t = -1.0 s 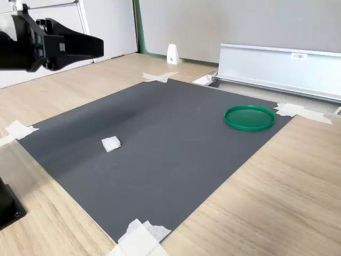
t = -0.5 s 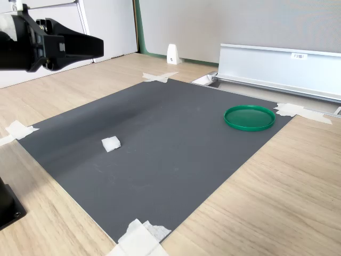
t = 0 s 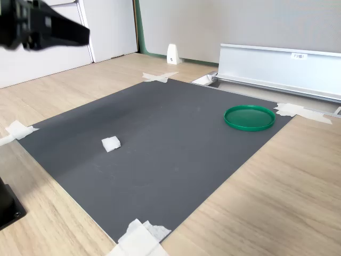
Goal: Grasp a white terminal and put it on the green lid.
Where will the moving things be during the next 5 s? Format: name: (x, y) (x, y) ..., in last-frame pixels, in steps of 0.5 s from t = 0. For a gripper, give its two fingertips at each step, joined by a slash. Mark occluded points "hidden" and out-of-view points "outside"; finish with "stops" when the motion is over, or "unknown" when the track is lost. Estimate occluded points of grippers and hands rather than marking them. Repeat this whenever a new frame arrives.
white terminal block: (111, 144) (111, 144) (111, 144) (111, 144) (111, 144) (111, 144) (111, 144) (111, 144) (111, 144) (119, 133) (169, 54)
black robot gripper: (88, 38)/(89, 36) (84, 43)/(87, 41) (83, 70)/(89, 69) (71, 94)/(101, 83) (80, 119)/(117, 100) (82, 137)/(122, 118) (87, 145)/(126, 127) (92, 153)/(131, 136) (100, 155)/(128, 144) (112, 142)/(130, 135) (161, 62)/(180, 58)

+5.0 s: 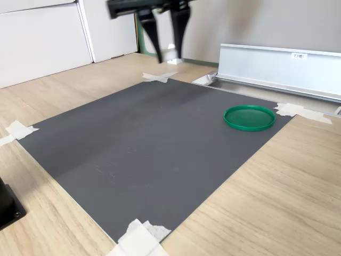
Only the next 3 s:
white terminal block: (169, 54) (242, 75) (252, 109) (251, 117) stops
black robot gripper: (161, 62)/(180, 58) (232, 83)/(253, 80) (242, 115)/(262, 114) (241, 123)/(262, 123) outside outside outside

